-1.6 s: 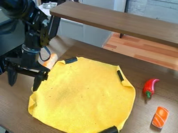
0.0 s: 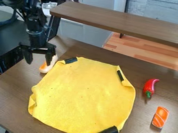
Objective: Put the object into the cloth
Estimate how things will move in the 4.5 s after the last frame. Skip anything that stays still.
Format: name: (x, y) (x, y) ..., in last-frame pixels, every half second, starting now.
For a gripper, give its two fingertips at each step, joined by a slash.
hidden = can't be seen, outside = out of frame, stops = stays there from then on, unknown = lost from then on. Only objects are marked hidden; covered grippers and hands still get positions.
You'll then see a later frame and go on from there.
toy bread roll: (49, 64) (49, 64) (49, 64) (49, 64) (49, 64) (47, 63) (48, 60) (54, 55) (74, 63) (78, 67)
robot gripper: (29, 64)/(48, 66) (39, 62)/(56, 64) (43, 62)/(59, 65) (40, 62)/(56, 65) (36, 62)/(51, 65) (38, 64)/(51, 66) (40, 62)/(51, 65) (46, 57)/(57, 61) (66, 64)/(76, 71) (71, 67)/(82, 74)

